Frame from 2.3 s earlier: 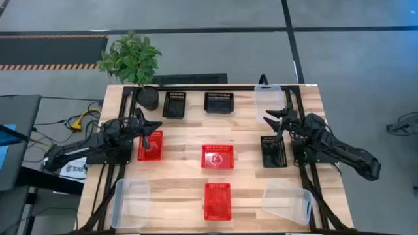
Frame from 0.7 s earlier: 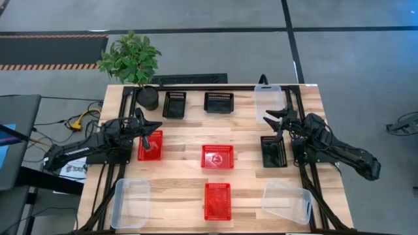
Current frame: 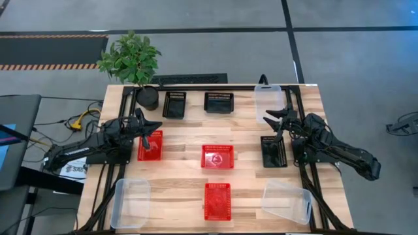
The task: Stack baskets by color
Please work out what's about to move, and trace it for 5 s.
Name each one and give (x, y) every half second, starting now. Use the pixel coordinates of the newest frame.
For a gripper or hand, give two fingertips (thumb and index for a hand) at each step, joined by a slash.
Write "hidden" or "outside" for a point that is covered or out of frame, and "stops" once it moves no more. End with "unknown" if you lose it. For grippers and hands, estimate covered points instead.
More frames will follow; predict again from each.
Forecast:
red plastic basket: (150, 146) (150, 146) (150, 146) (150, 146) (150, 146) (150, 146) (150, 146) (150, 146) (150, 146) (154, 146) (159, 146)
robot's left gripper: (163, 124)/(163, 124) (163, 123)/(163, 123) (163, 125)/(163, 125) (162, 124)/(162, 124) (173, 122)/(173, 122) (186, 131)/(186, 132) (164, 126)/(165, 133) (157, 128)/(157, 135) (158, 131)/(158, 137) stops
robot's right gripper: (263, 118)/(266, 112) (263, 118)/(266, 111) (264, 117)/(266, 111) (267, 113)/(269, 107) (262, 121)/(263, 113) (248, 135)/(247, 127) (237, 144)/(236, 135) (235, 146)/(234, 138) stops

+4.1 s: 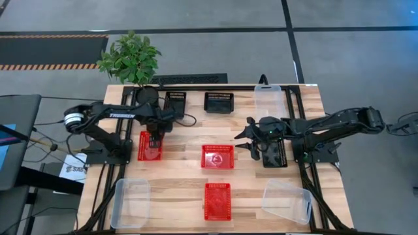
red plastic basket: (150, 146) (155, 146) (160, 146) (165, 147) (179, 144) (193, 141) (207, 138) (212, 139) (208, 141) (205, 142) (210, 150)
robot's left gripper: (158, 132)/(158, 139) (157, 135)/(157, 135) (158, 134)/(158, 134) (172, 134)/(172, 134) (190, 134)/(190, 134) (204, 128)/(204, 128) (218, 132)/(218, 132) (225, 136)/(225, 136) (220, 141)/(220, 141) (220, 147)/(220, 147) (225, 152)/(225, 152)
robot's right gripper: (235, 146)/(234, 138) (235, 146)/(234, 138) (235, 146)/(234, 138) (235, 146)/(234, 138) (235, 146)/(234, 138) (238, 146)/(237, 138) (250, 133)/(251, 125) (252, 131)/(254, 123) stops

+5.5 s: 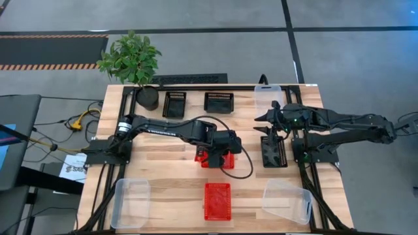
red plastic basket: (211, 150) (212, 152) (215, 154) (218, 157) stops
black plastic basket: (174, 105) (174, 105) (174, 105) (174, 105) (174, 105) hidden (174, 105) (174, 105) (175, 105) (178, 105) (189, 105)
robot's left gripper: (226, 152)/(226, 152) (226, 152)/(226, 152) (227, 152)/(226, 152) (231, 146)/(225, 148) (208, 126)/(204, 132) (190, 114)/(189, 121) (182, 116)/(182, 122) (181, 113)/(181, 119) (180, 117)/(179, 122) (179, 118)/(179, 120) (181, 121)/(181, 121)
robot's right gripper: (253, 128)/(255, 120) (253, 128)/(255, 120) (253, 128)/(255, 120) (253, 128)/(255, 120) (251, 129)/(252, 121) (243, 141)/(243, 133) (247, 157)/(246, 149) (250, 156)/(250, 148) (251, 155)/(250, 147) (250, 151)/(249, 144) (249, 151)/(249, 144)

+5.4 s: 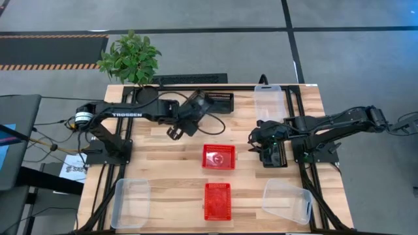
black plastic basket: (198, 105) (207, 102) (215, 98) (217, 98) (215, 101) (214, 102) (213, 101) (212, 102) (213, 103) stops
robot's left gripper: (192, 121)/(192, 121) (200, 104)/(200, 104) (205, 104)/(205, 104) (205, 105)/(205, 105) (205, 106)/(205, 106) (203, 105)/(203, 105) (200, 104)/(200, 104) (200, 106)/(200, 106) (203, 110)/(203, 110) (206, 113)/(206, 113) (206, 114)/(206, 114)
robot's right gripper: (248, 151)/(248, 143) (247, 149)/(246, 141) (245, 142)/(245, 134) (244, 133)/(245, 126) stops

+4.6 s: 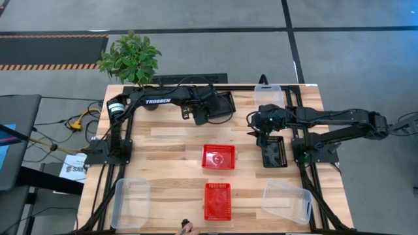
human hand: (198, 230)/(191, 223) (197, 229)/(190, 223) (193, 230)/(187, 222) (192, 230)/(186, 222) (190, 230)/(183, 223) (188, 231)/(181, 225) (181, 233)/(178, 229) (177, 234)/(173, 231) (183, 230)/(178, 225) (188, 227)/(182, 220) (189, 227)/(182, 220)
robot's right gripper: (247, 134)/(248, 126) (247, 134)/(248, 126) (247, 134)/(248, 126) (247, 134)/(247, 126) (247, 134)/(247, 126) (247, 134)/(247, 126) (247, 134)/(247, 126) (247, 134)/(247, 126) (246, 132)/(247, 125) (245, 126)/(246, 118) (245, 125)/(247, 117)

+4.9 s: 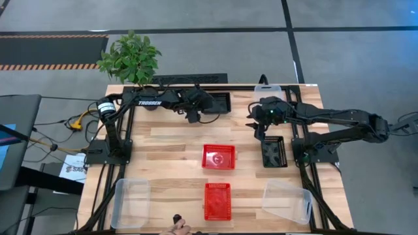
clear plastic basket: (131, 203) (131, 203) (131, 203) (131, 203) (131, 203) (131, 203) (131, 203) (131, 203) (131, 203) (134, 202) (141, 195)
robot's left gripper: (201, 107)/(201, 107) (203, 106)/(201, 107) (206, 101)/(201, 104) (204, 99)/(201, 106) (192, 122)/(190, 131) (177, 151)/(175, 159) (163, 171)/(162, 180) (149, 177)/(148, 185) (139, 175)/(139, 183) (145, 174)/(145, 181) (157, 175)/(157, 175)
robot's right gripper: (245, 125)/(247, 117) (245, 125)/(247, 117) (246, 125)/(247, 117) (246, 125)/(247, 118) (242, 133)/(243, 126) (239, 157)/(238, 148) (232, 181)/(231, 173) (238, 197)/(236, 188) (241, 200)/(238, 191) (241, 200)/(239, 190) (245, 201)/(242, 191)

